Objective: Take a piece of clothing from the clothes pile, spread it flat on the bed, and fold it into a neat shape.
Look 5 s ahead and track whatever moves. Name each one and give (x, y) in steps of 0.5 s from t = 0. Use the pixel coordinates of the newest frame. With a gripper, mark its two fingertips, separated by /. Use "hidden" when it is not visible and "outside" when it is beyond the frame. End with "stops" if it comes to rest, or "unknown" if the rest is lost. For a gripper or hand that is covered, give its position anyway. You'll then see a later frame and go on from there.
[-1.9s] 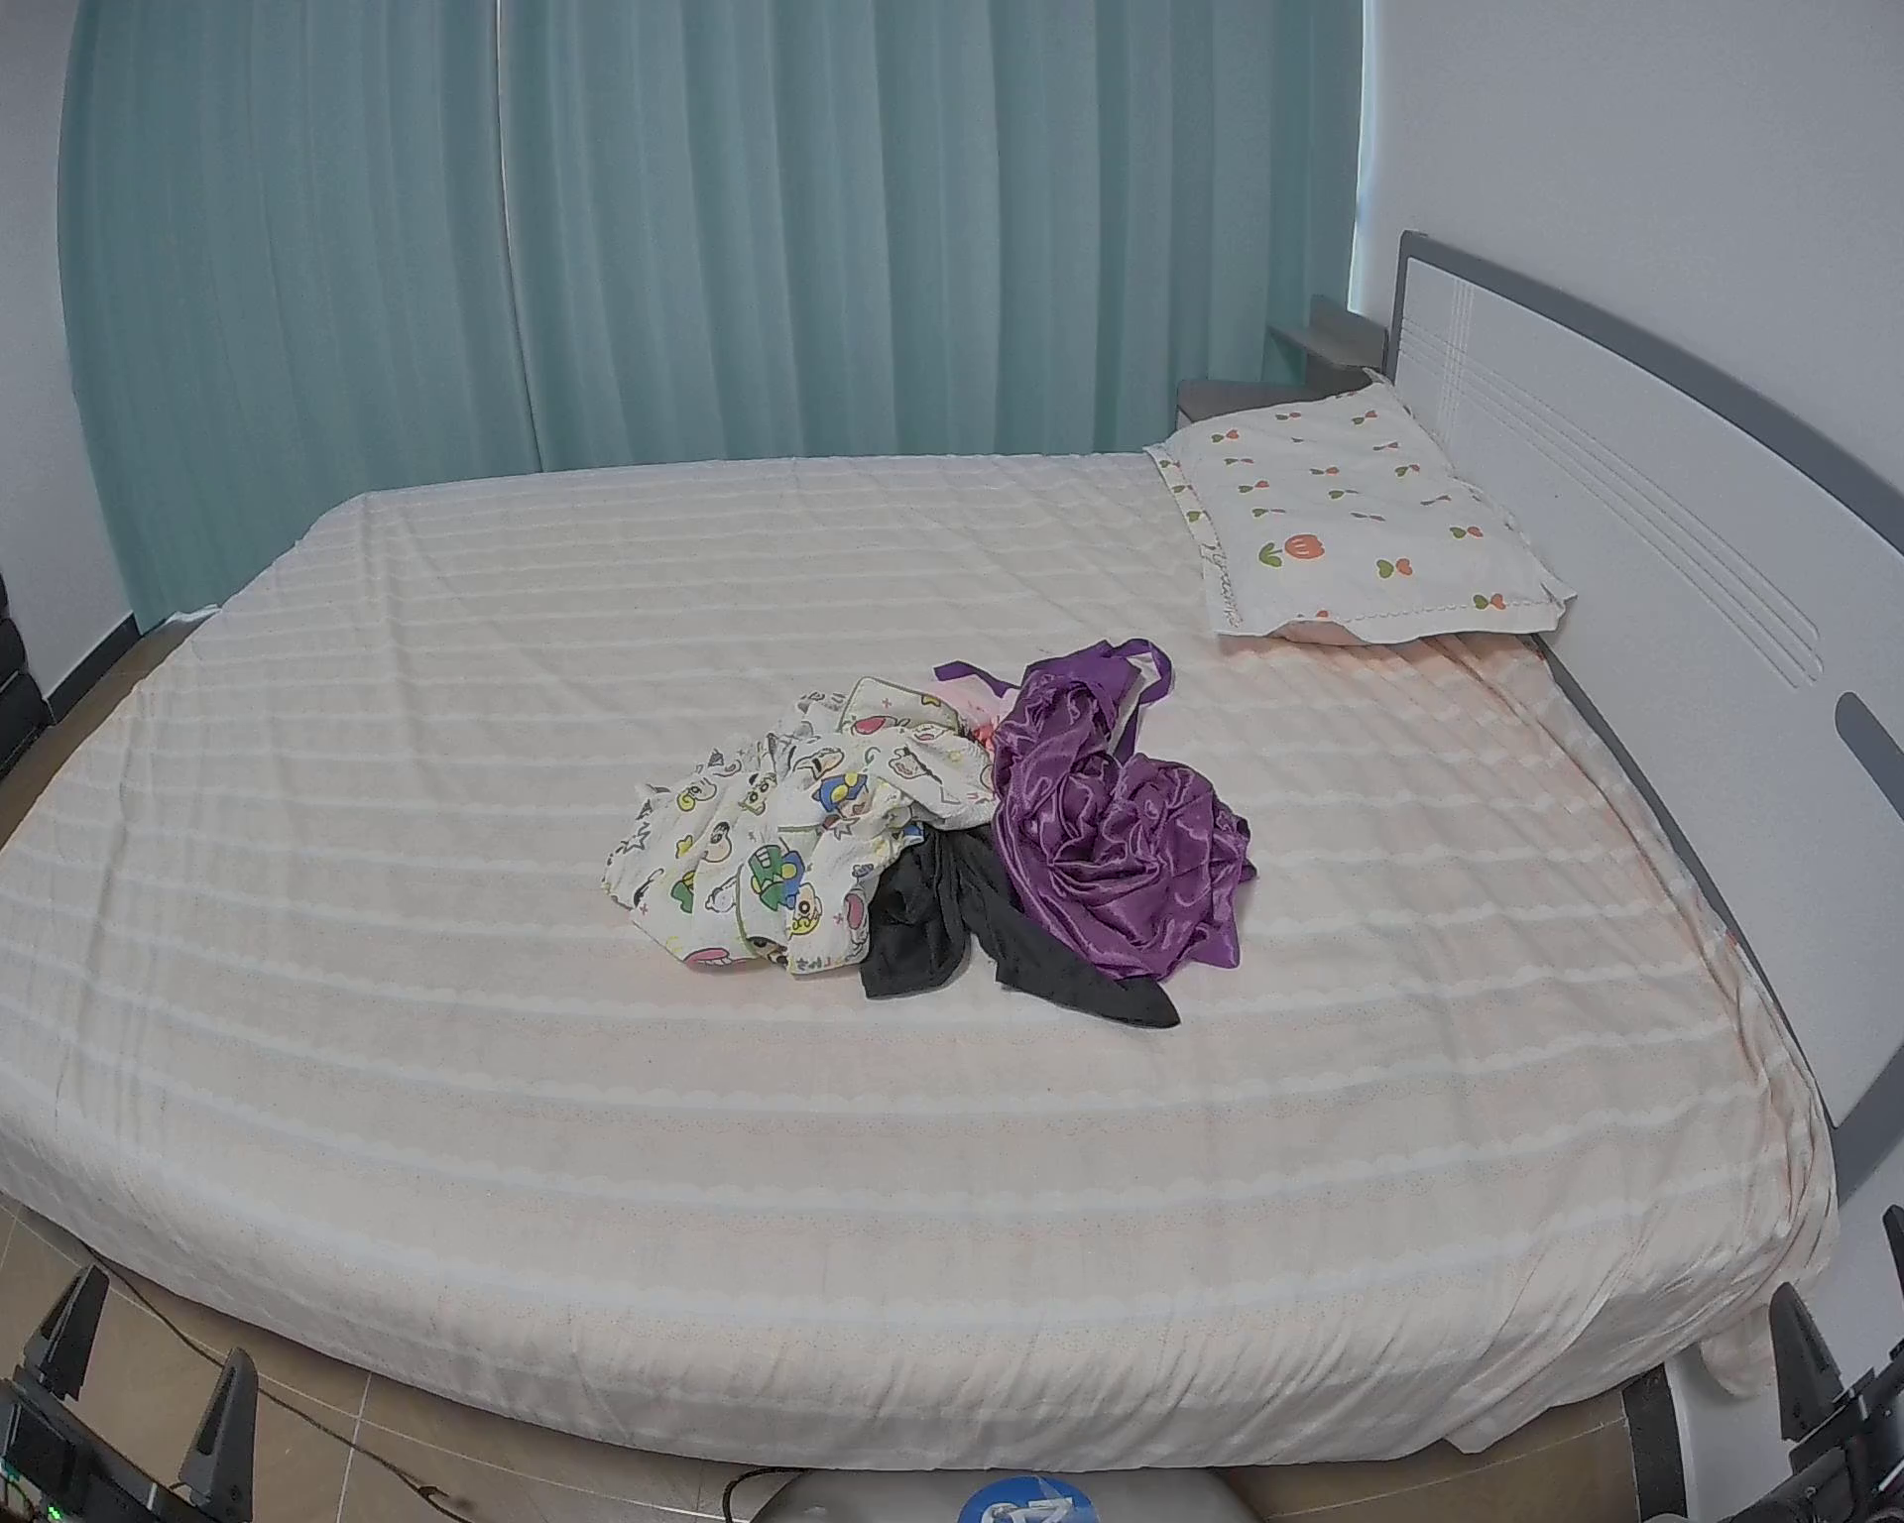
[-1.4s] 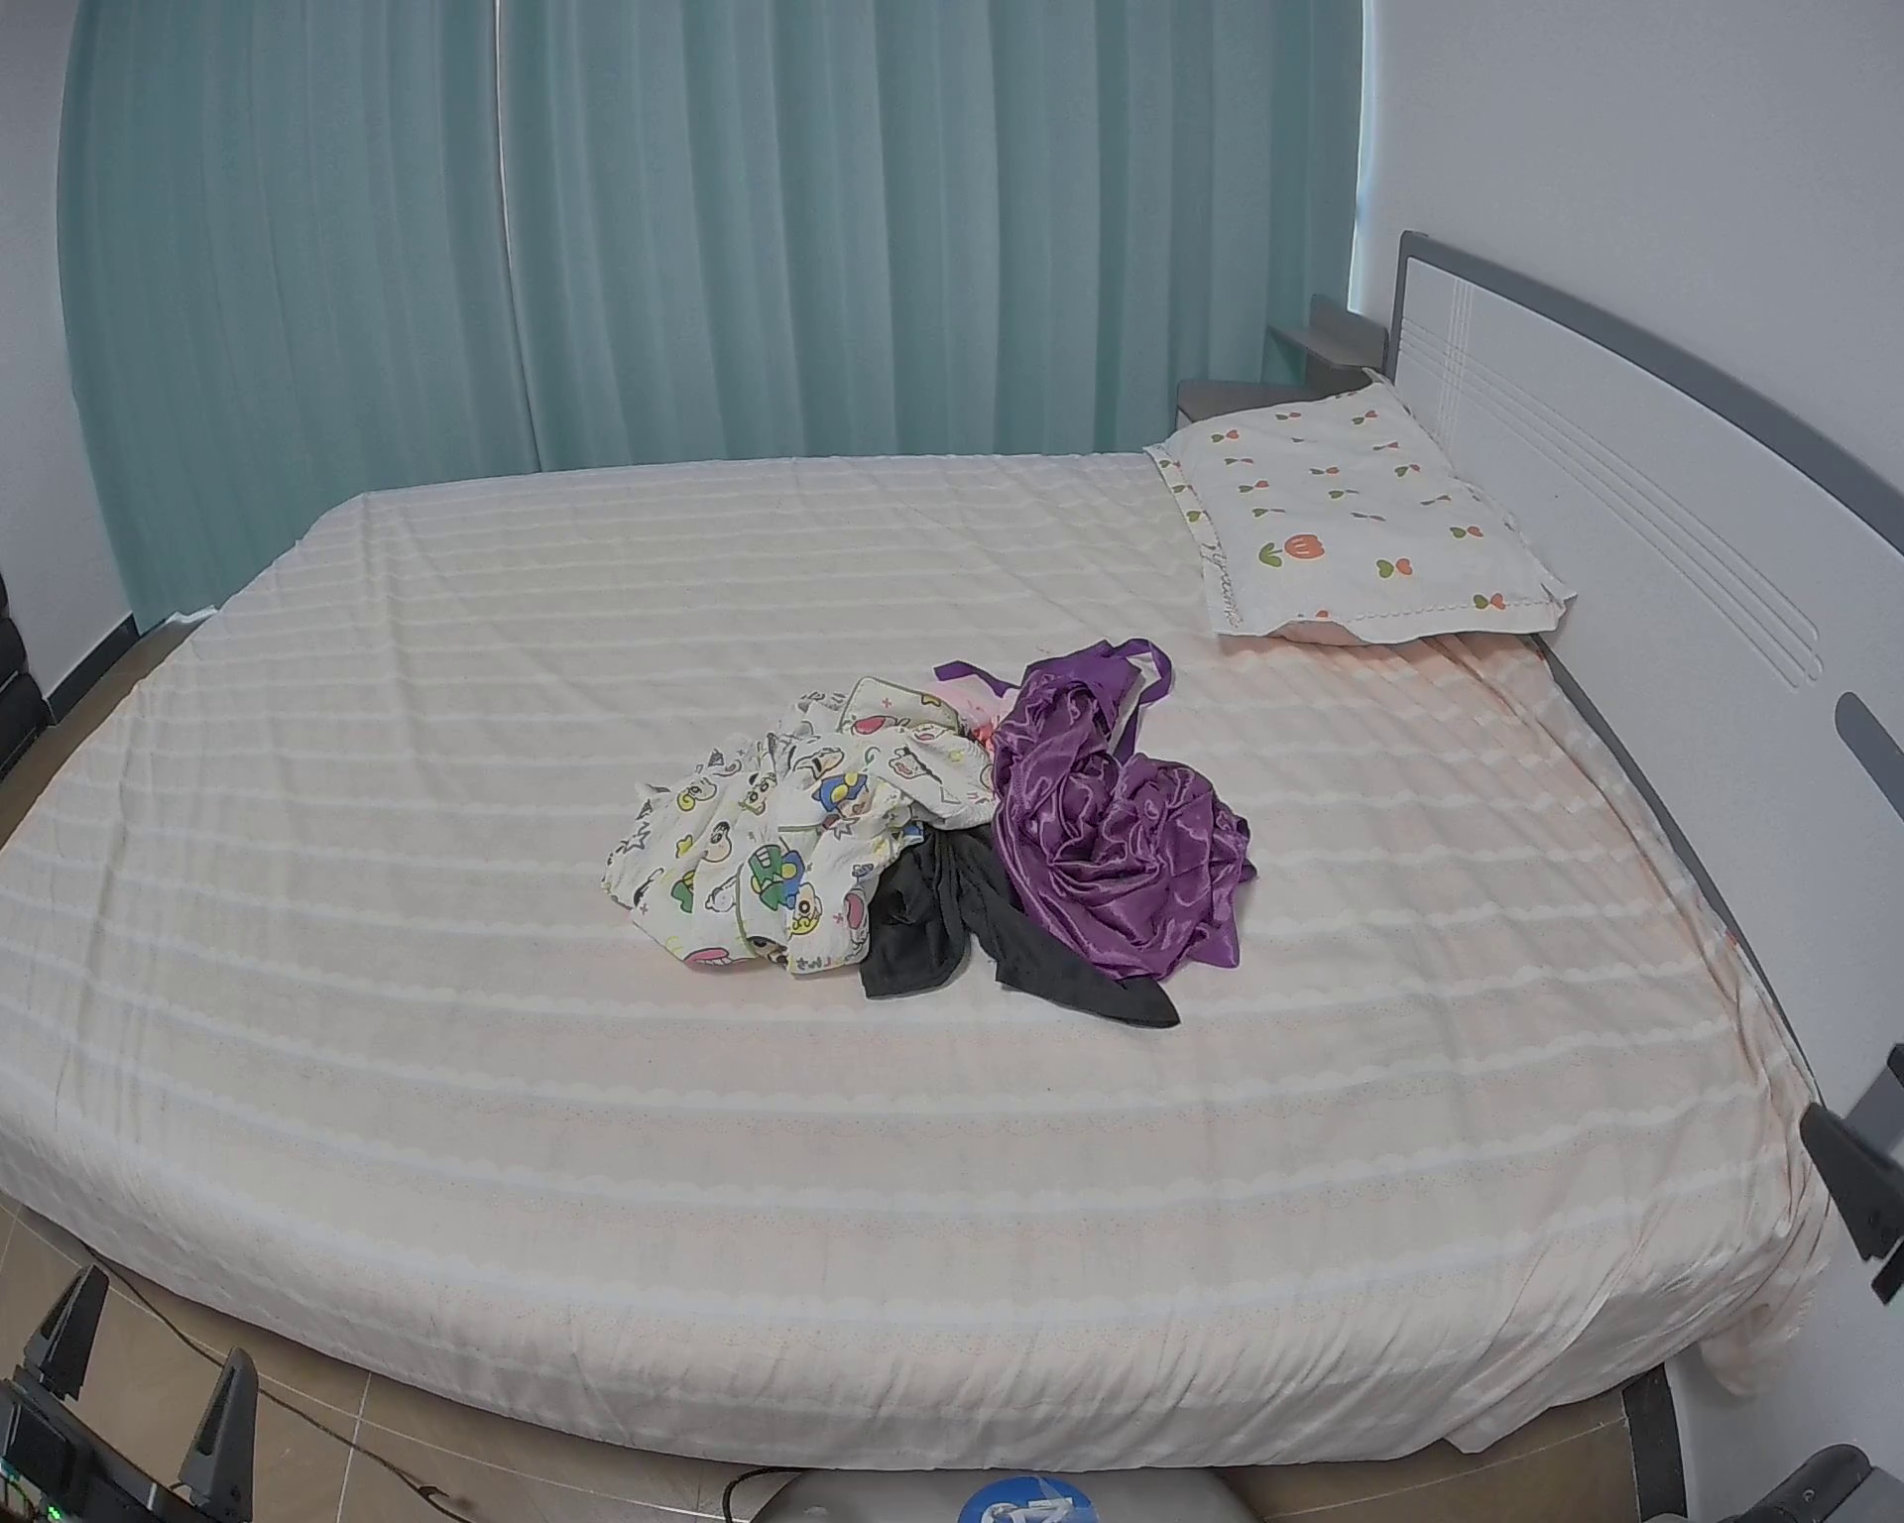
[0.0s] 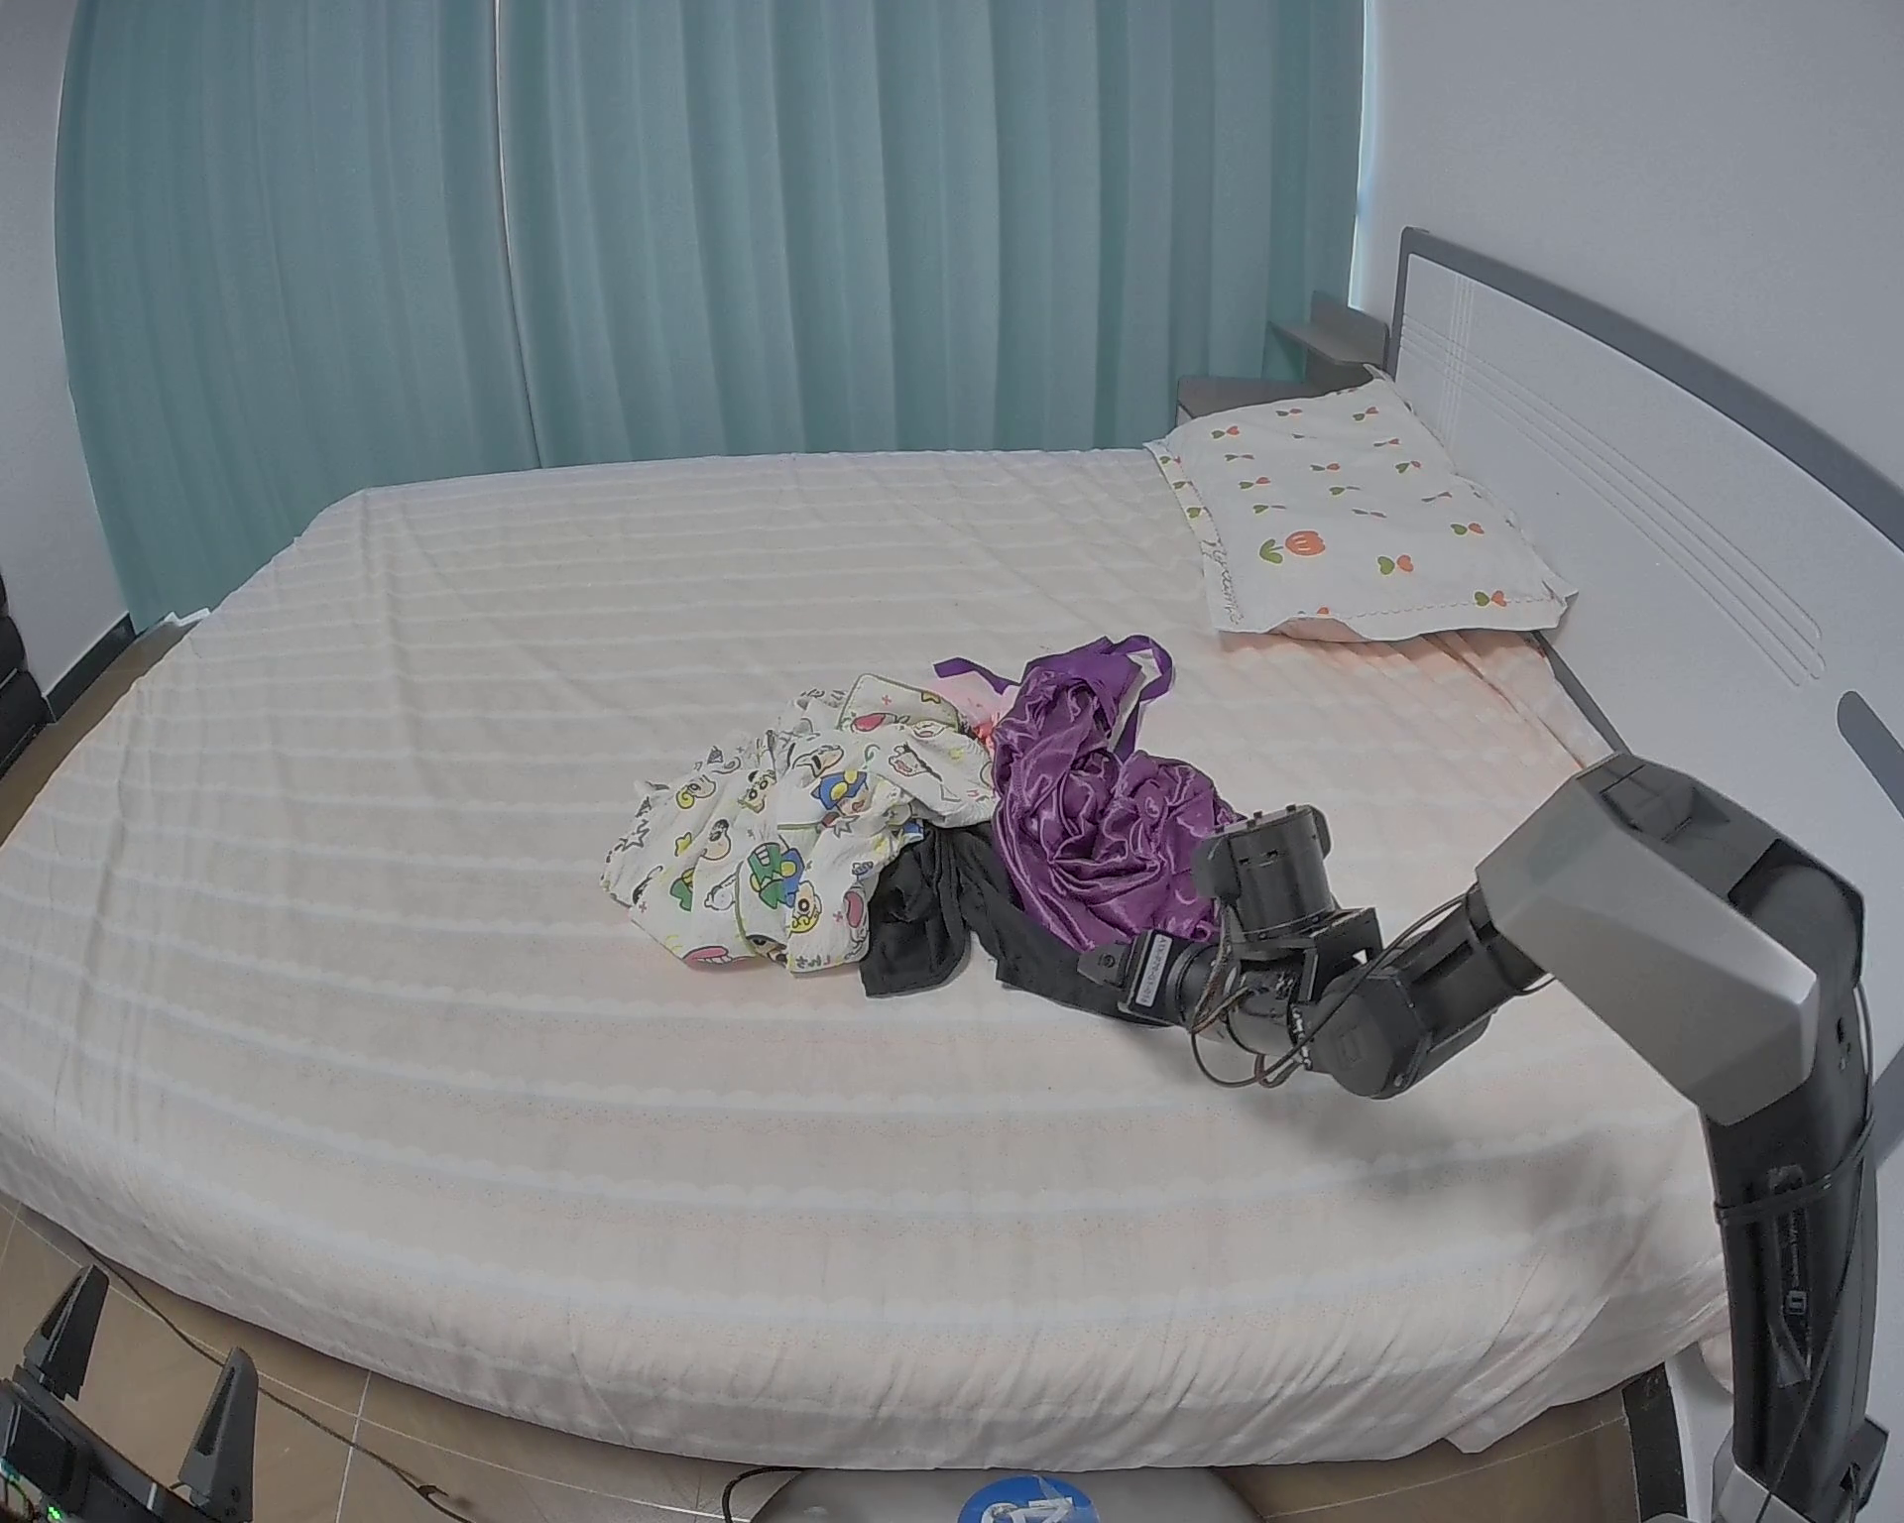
black T-shirt: (985, 910) (989, 918) (994, 926) (1005, 933) (1019, 937) stops
robot's left gripper: (100, 1272)/(241, 1353) (101, 1272)/(241, 1353) (100, 1271)/(240, 1353) (100, 1269)/(243, 1356) (51, 1222)/(183, 1313) (137, 1113)/(281, 1215) (403, 1041)/(547, 1060) (720, 1014)/(857, 968) (818, 1005)/(940, 950) (844, 981)/(957, 925) (888, 976)/(922, 955)
robot's right gripper: (1087, 960)/(1204, 997) (1041, 966)/(1149, 1000) (1095, 987)/(1103, 991) (1136, 1080)/(1144, 1085) stops

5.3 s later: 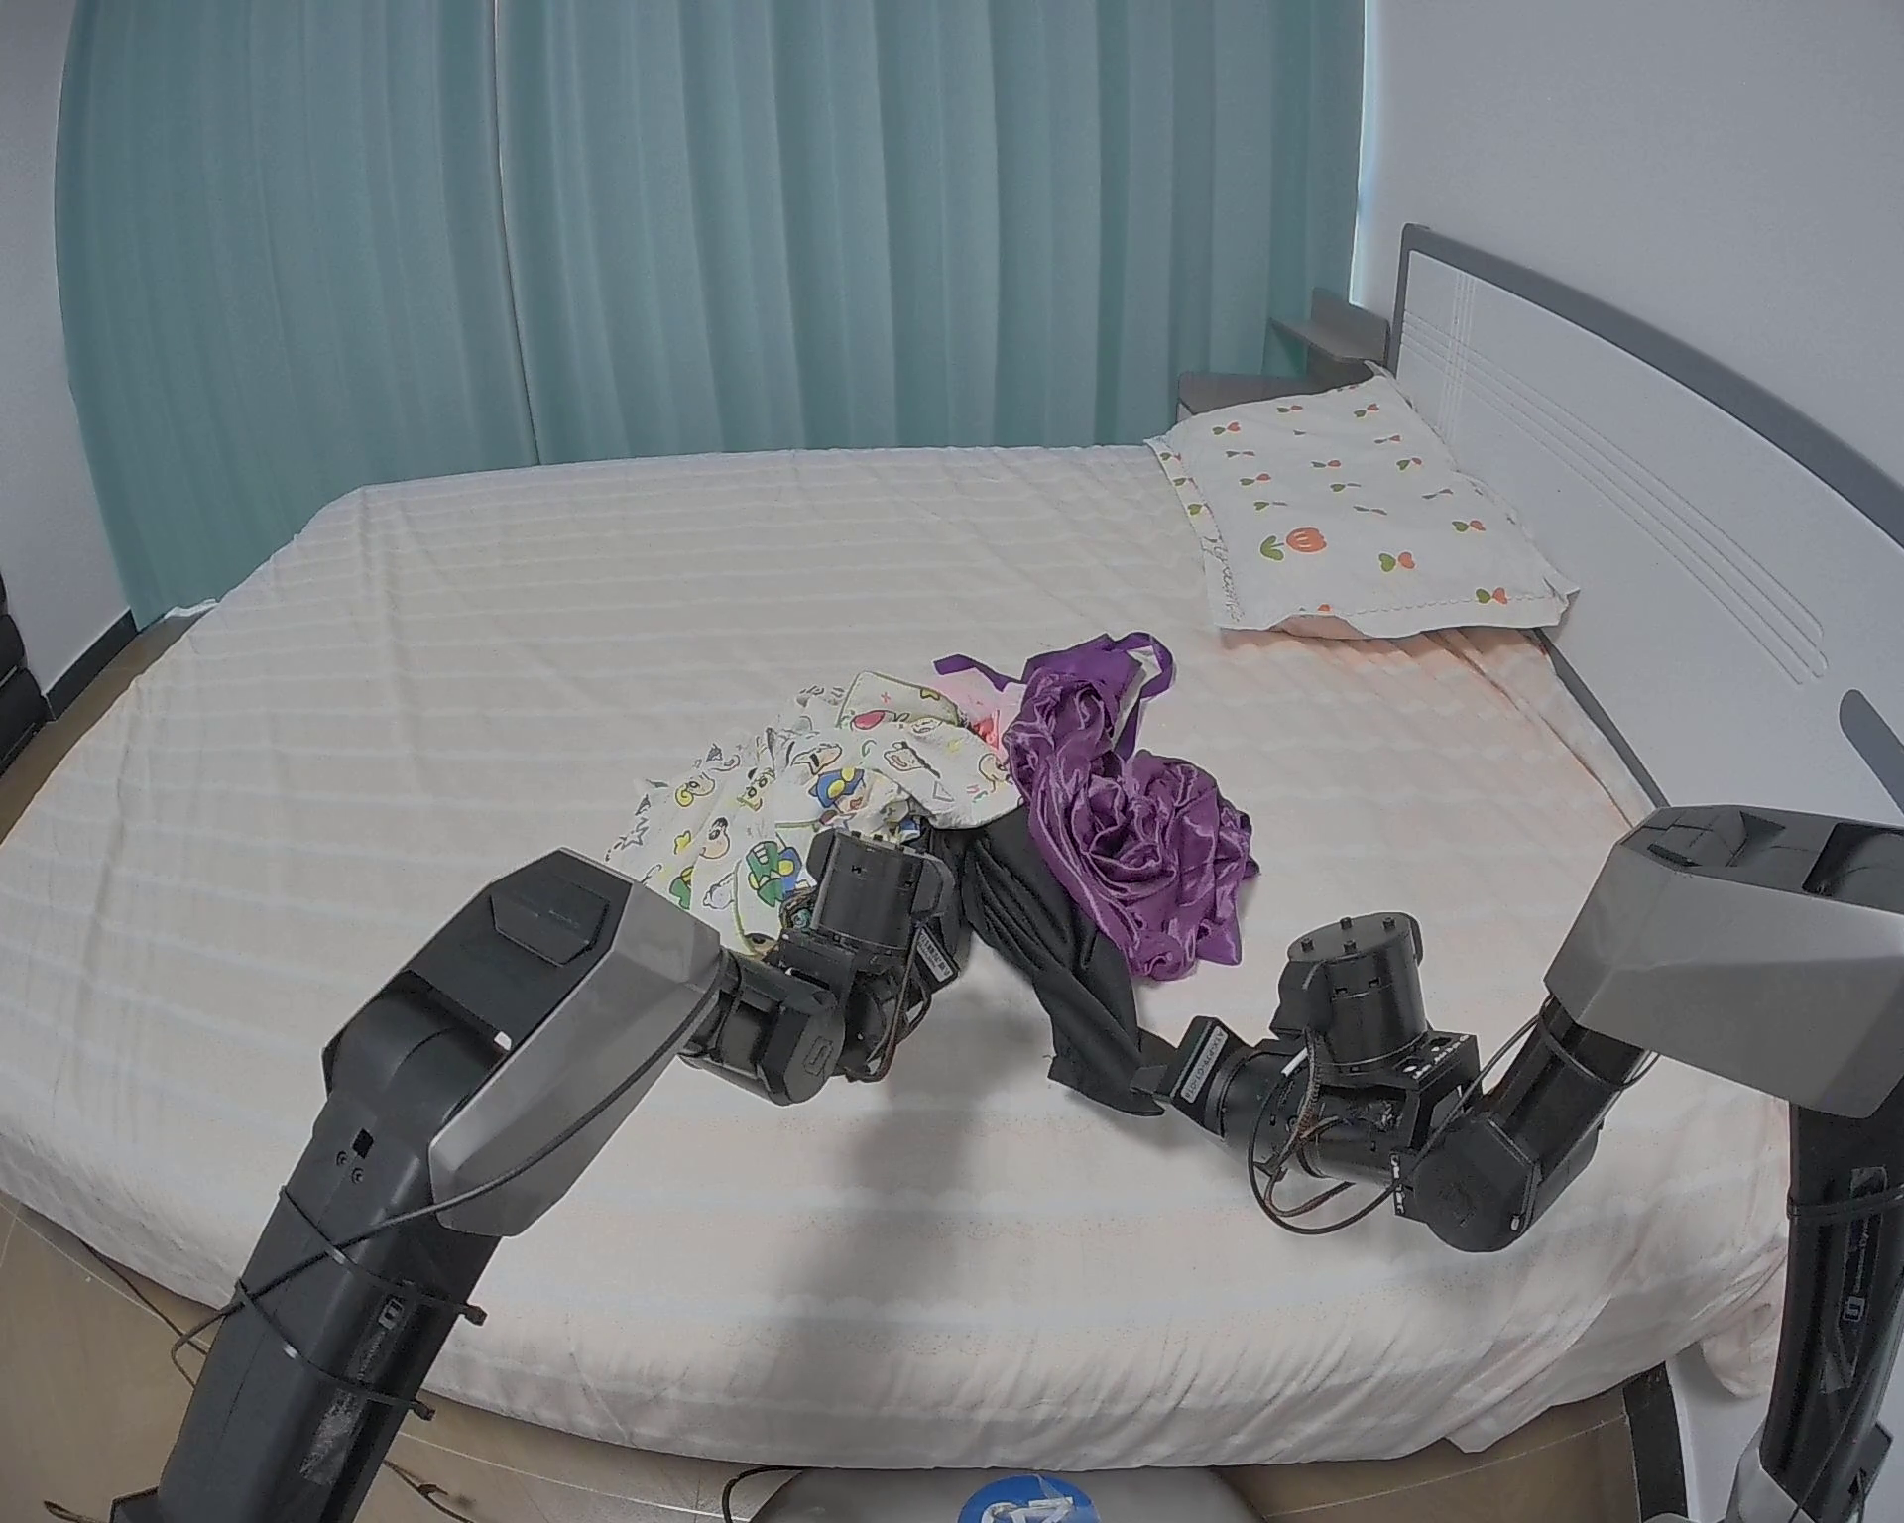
black T-shirt: (1020, 937) (1014, 892) (1006, 922) (990, 1021) (973, 1038) (970, 1041) (998, 1046) stops
robot's left gripper: (885, 973)/(893, 967) (818, 852)/(827, 844) (632, 586)/(640, 572) (607, 721)/(614, 709) (642, 853)/(647, 841) (619, 858)/(624, 846) (600, 870)/(603, 857) (575, 855)/(578, 842) (576, 861)/(579, 849) (589, 879)/(593, 866) (588, 878)/(591, 865)
robot's right gripper: (1143, 1067)/(1150, 1073) (1144, 925)/(1149, 931) (1304, 490)/(1304, 501) (1214, 657)/(1216, 665) (1230, 801)/(1232, 808) (1235, 822)/(1238, 828) (1227, 828)/(1230, 835) (1201, 829)/(1204, 835) (1178, 834)/(1182, 841) (1164, 843)/(1167, 849) (1163, 844)/(1167, 850)

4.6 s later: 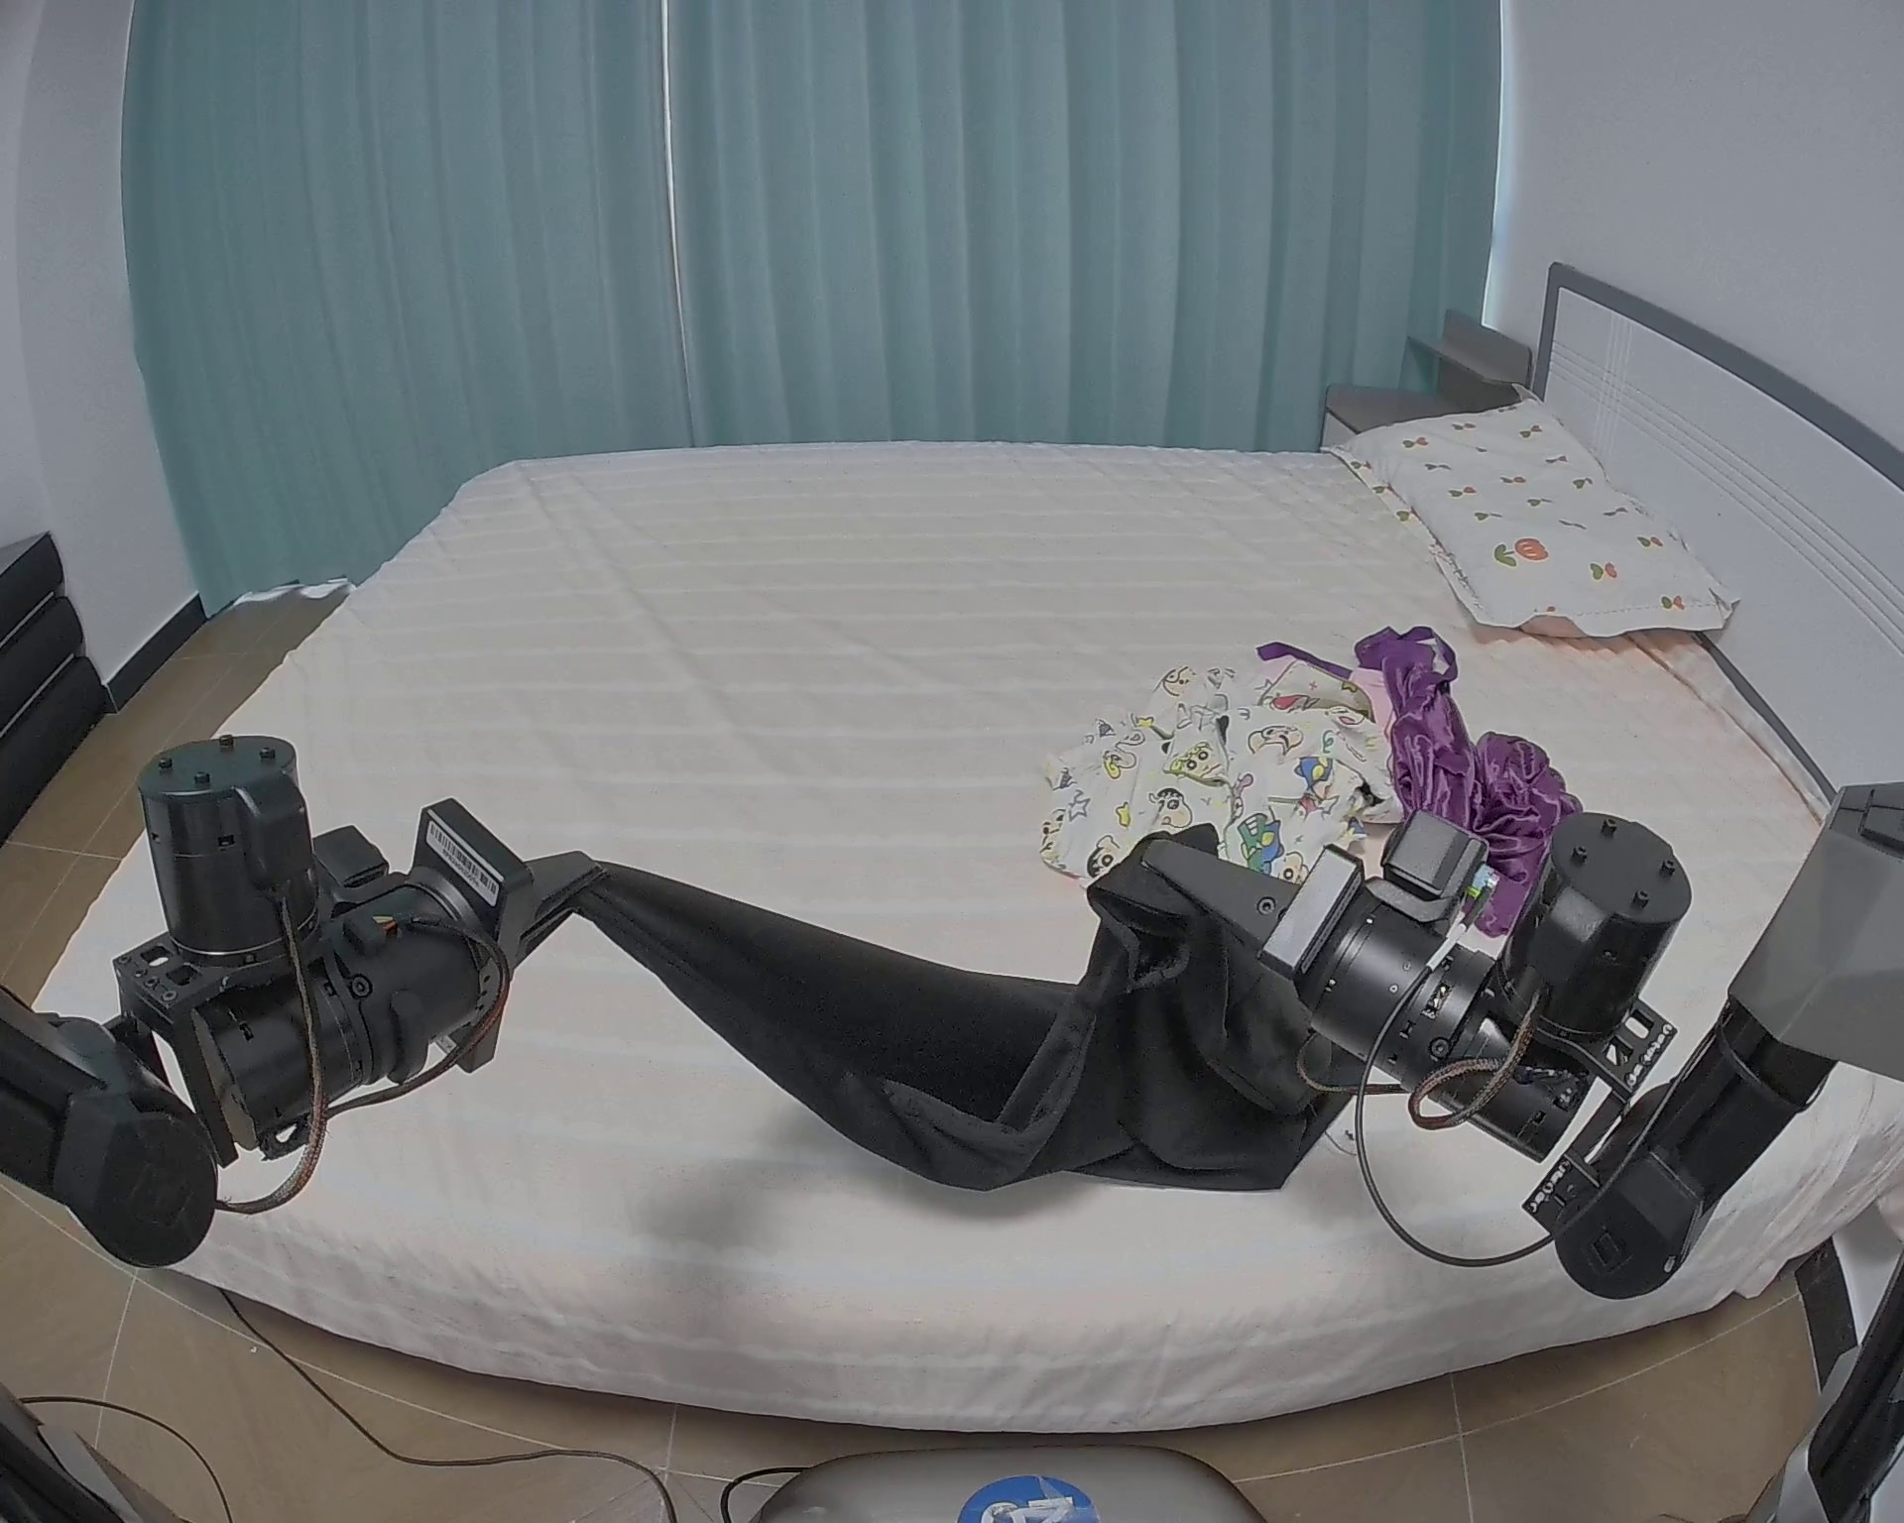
black T-shirt: (1006, 1038) (1006, 1038) (1020, 1038) (1035, 1038) (1036, 1049) (1113, 942) (1229, 770) (1140, 785) (1098, 871) (1073, 944) (1071, 1017)
robot's left gripper: (589, 879)/(592, 866) (587, 876)/(590, 864) (586, 880)/(590, 868) (633, 895)/(637, 882) (645, 925)/(650, 912) (557, 700)/(559, 683) (500, 483)/(502, 465) (600, 549)/(604, 535) (675, 596)/(679, 584) (682, 642)/(691, 624) (600, 726)/(678, 624)
robot's right gripper: (1163, 843)/(1167, 850) (1163, 844)/(1167, 850) (1163, 837)/(1166, 843) (1189, 839)/(1193, 845) (1323, 875)/(1325, 881) (1619, 409)/(1613, 424) outside (1469, 167)/(1472, 178) (1404, 338)/(1409, 347) (1349, 476)/(1354, 484) (1261, 581)/(1339, 663)

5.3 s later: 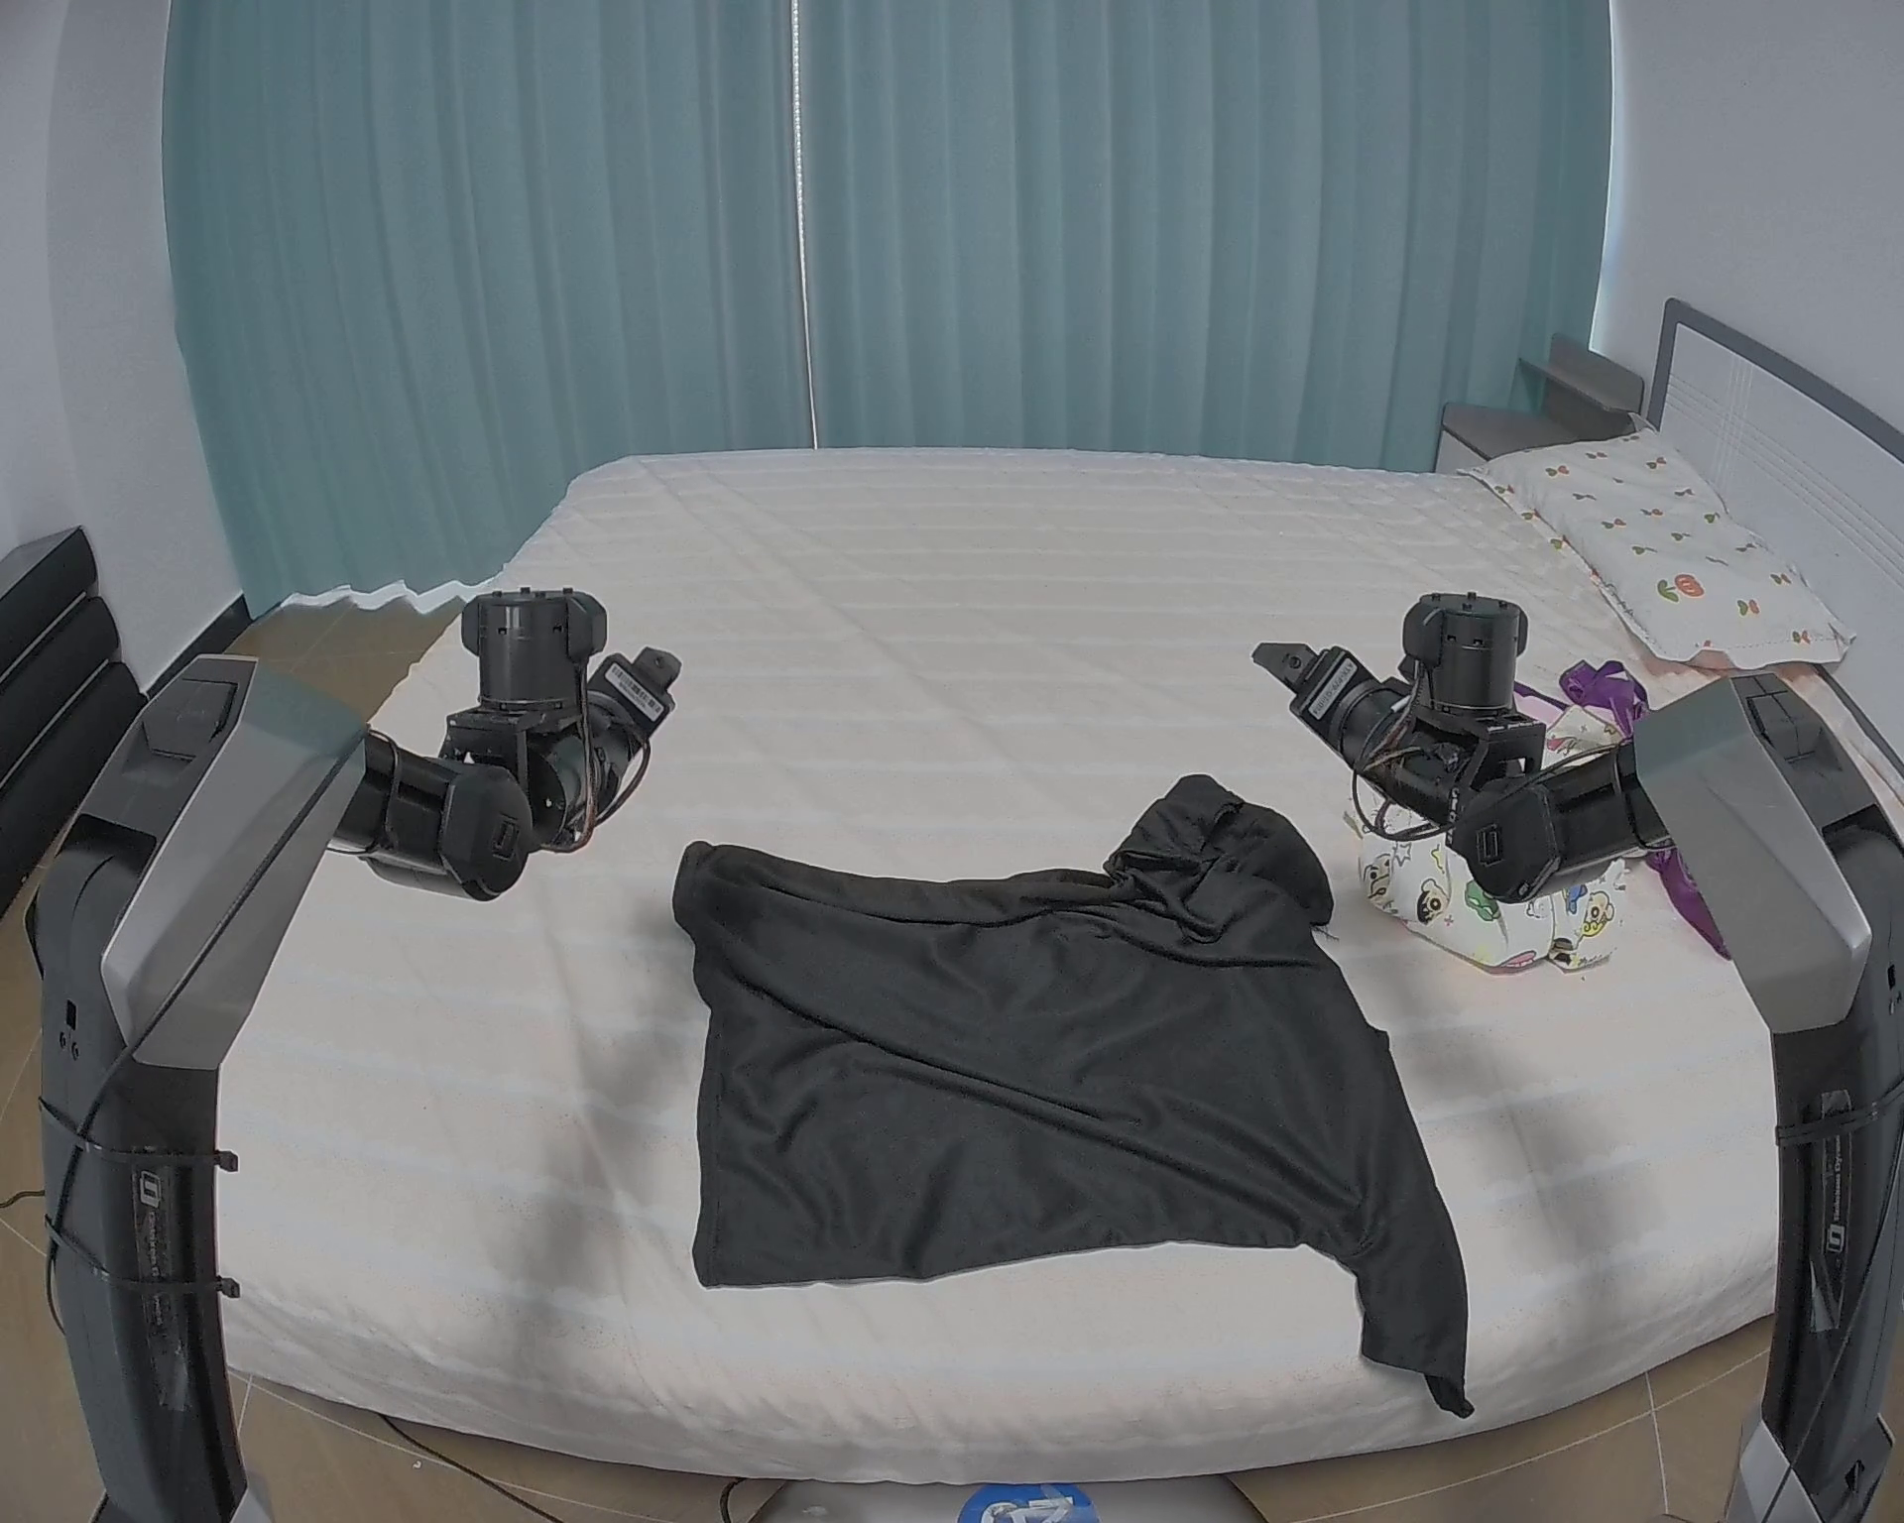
black T-shirt: (1074, 1062) (1074, 1062) (1074, 1062) (1074, 1062) (1073, 1065) (1071, 1070) (1054, 1088) (1034, 1095) (1019, 1098) (1028, 1095) (1051, 1085)
robot's left gripper: (595, 785)/(675, 686) (605, 991)/(687, 882) (651, 1171)/(739, 1060) (672, 1241)/(776, 1151) (688, 1257)/(805, 1184) (712, 1281)/(720, 1278) (567, 1297)/(575, 1295) (485, 1296)/(493, 1294) (485, 1290)/(493, 1289) (497, 1291)/(505, 1289) (532, 1309)/(540, 1308)
robot's right gripper: (1272, 657)/(1353, 735) (1321, 838)/(1403, 916) (1346, 962)/(1420, 1048) (1349, 982)/(1425, 1064) (1343, 988)/(1419, 1069) (1342, 988)/(1418, 1069) (1349, 986)/(1425, 1067) (1344, 985)/(1420, 1061) (1368, 1037)/(1391, 1054) (1495, 1080)/(1501, 1083) (1546, 1051)/(1551, 1054)

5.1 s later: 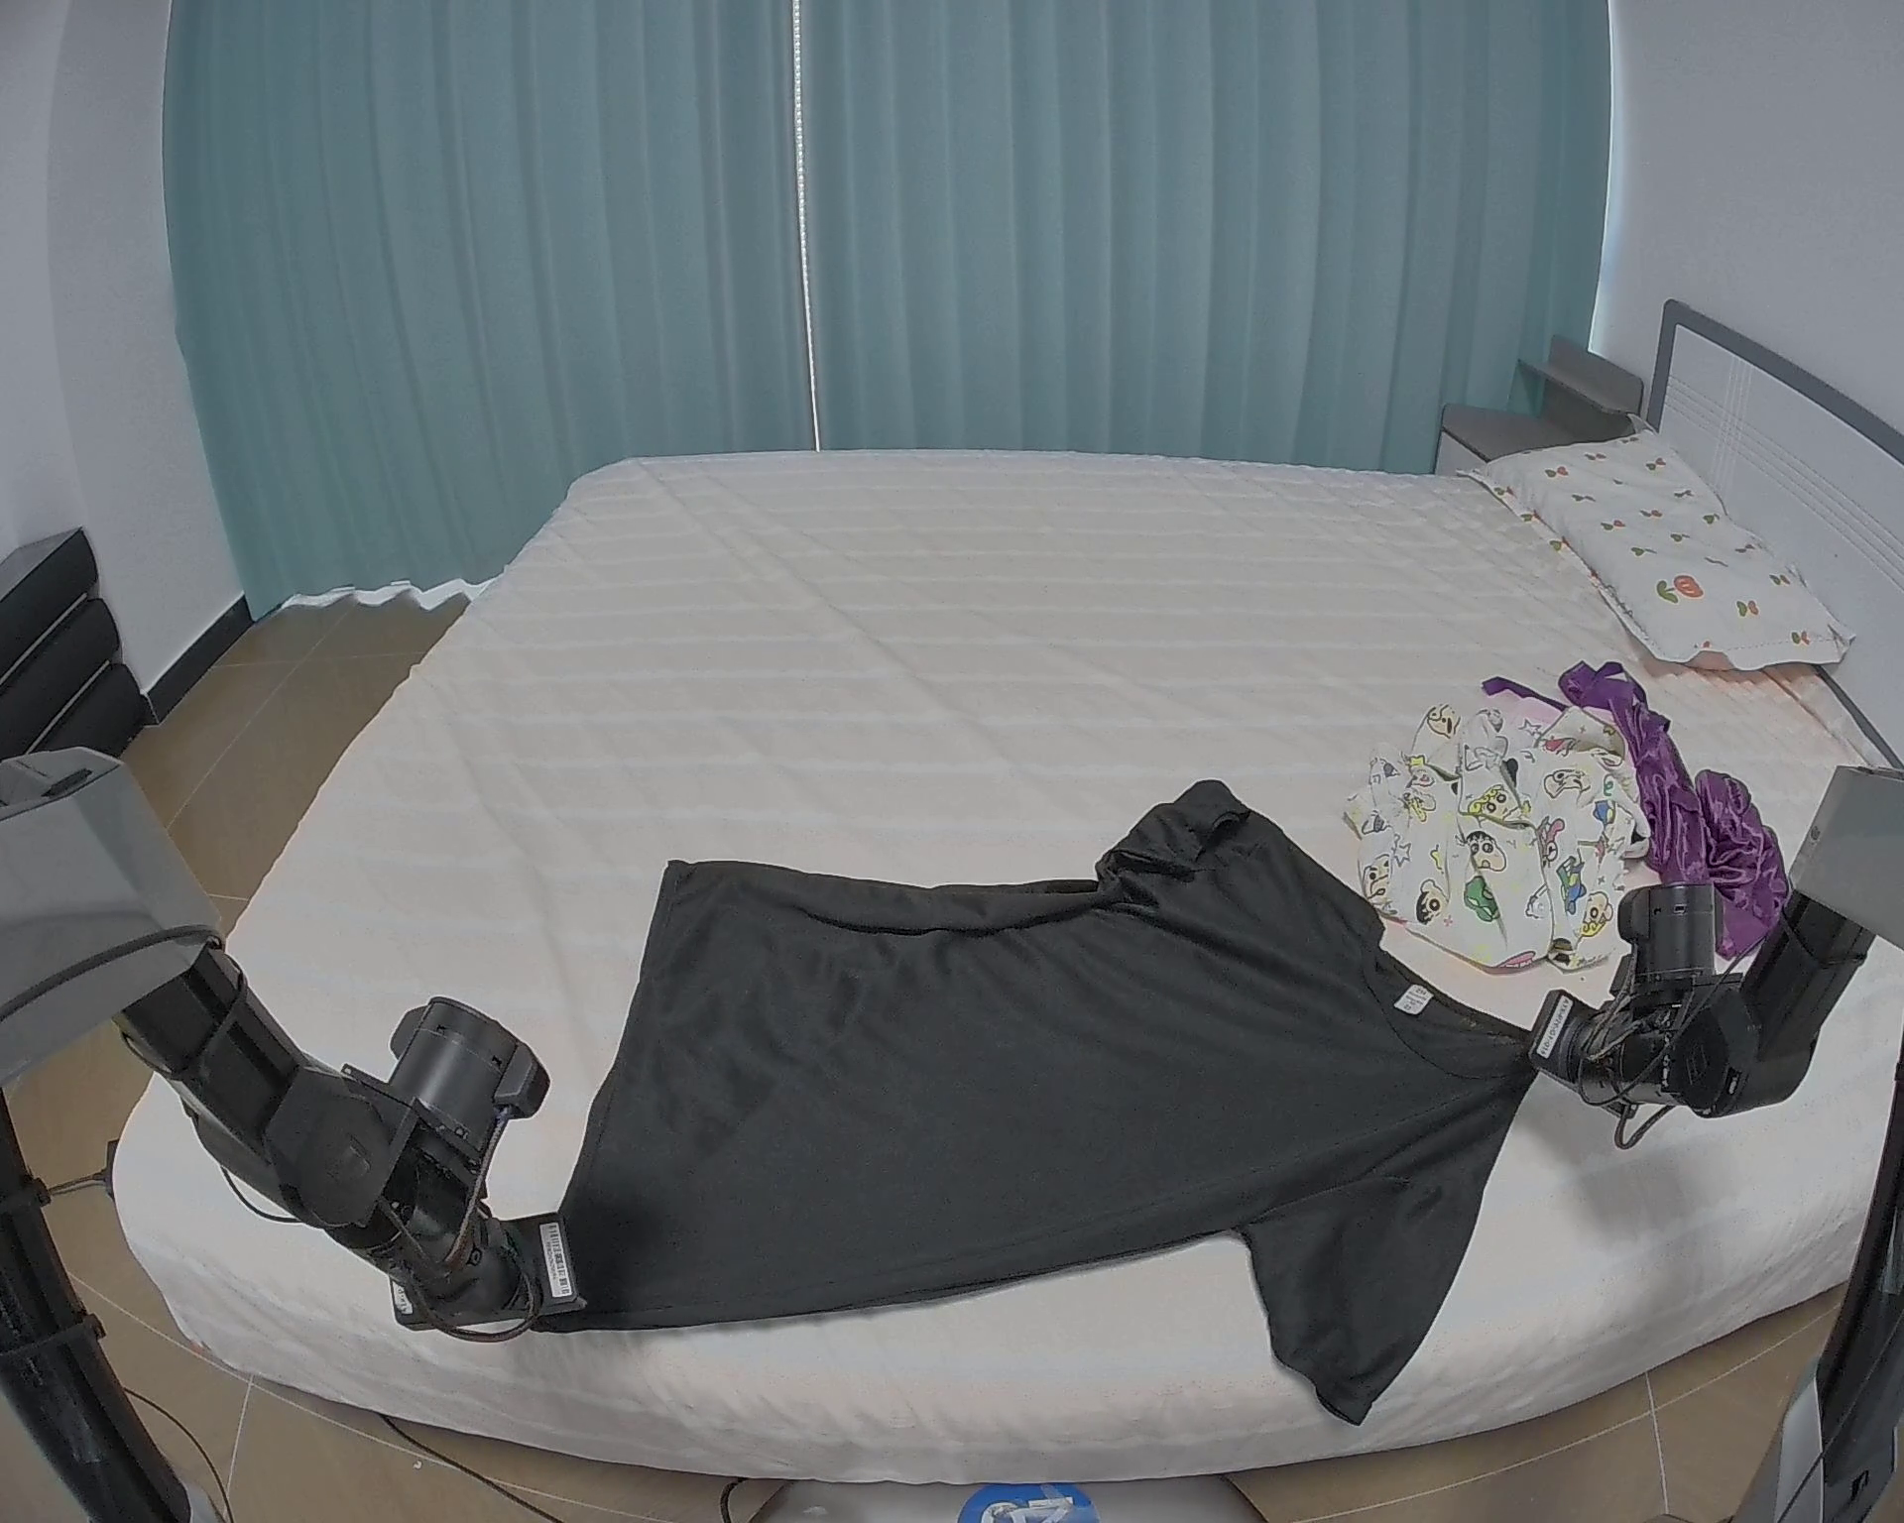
black T-shirt: (1056, 1083) (1051, 1088) (1045, 1094) (1042, 1071) (1046, 1030) (1047, 1020) (1050, 1023) (1064, 1035) stops
robot's left gripper: (533, 1308)/(542, 1307) (483, 1316)/(617, 1294) (492, 1232)/(623, 1176) (527, 1234)/(647, 1158) (570, 1250)/(677, 1162) (574, 1263)/(681, 1176) (575, 1264)/(681, 1177) (572, 1276)/(680, 1192) (578, 1276)/(687, 1195) (595, 1241)/(709, 1172) (633, 1261)/(640, 1257)
robot's right gripper: (1542, 1046)/(1547, 1049) (1500, 996)/(1579, 1060) (1491, 922)/(1562, 1003) (1401, 1045)/(1496, 1112) (1350, 1210)/(1455, 1247) (1331, 1192)/(1426, 1226) (1406, 1230)/(1412, 1231) (1489, 1273)/(1495, 1274) (1485, 1279)/(1530, 1282) (1444, 1221)/(1548, 1242) (1442, 1217)/(1545, 1240)

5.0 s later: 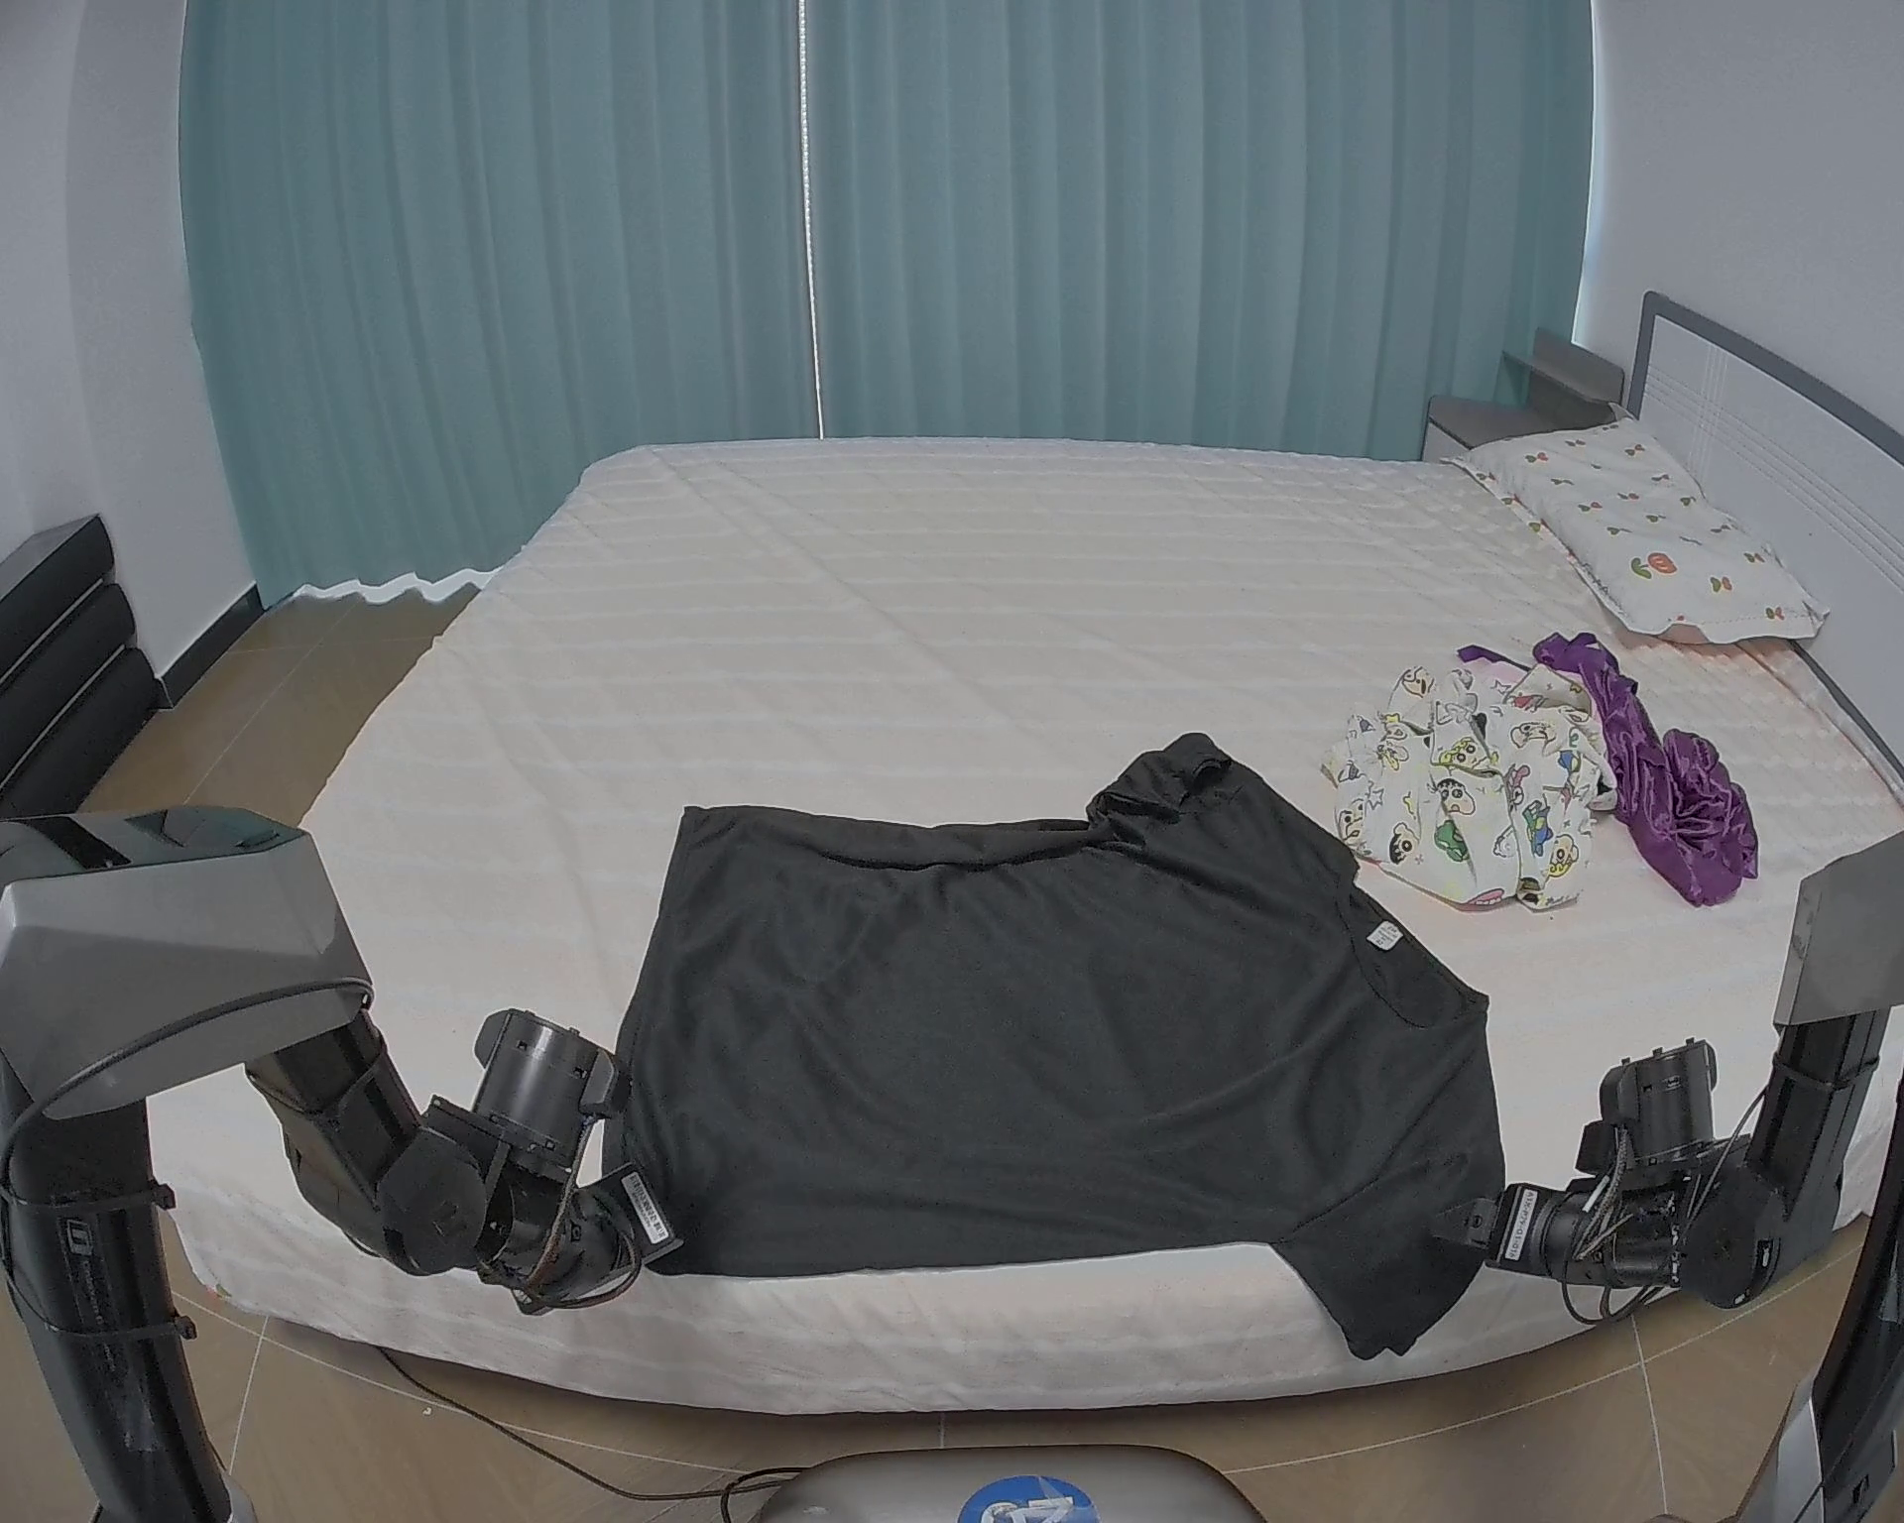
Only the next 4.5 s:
black T-shirt: (1065, 1044) (1056, 1053) (1053, 1097) (1050, 1140) (1047, 1175) stops
robot's left gripper: (633, 1261)/(640, 1257) (596, 1277)/(625, 1266) (570, 1210)/(678, 1128) (557, 1190)/(661, 1102) (563, 1198)/(666, 1111) (571, 1202)/(670, 1109) (583, 1203)/(674, 1102) (585, 1218)/(675, 1119) stops
robot's right gripper: (1442, 1217)/(1545, 1240) (1442, 1216)/(1544, 1239) (1436, 1154)/(1531, 1194) (1424, 1138)/(1518, 1181) (1379, 1092)/(1477, 1134) (1305, 915)/(1400, 978) (1200, 808)/(1284, 897) (1151, 813)/(1230, 899) (1133, 826)/(1205, 911) (1126, 696)/(1178, 787)

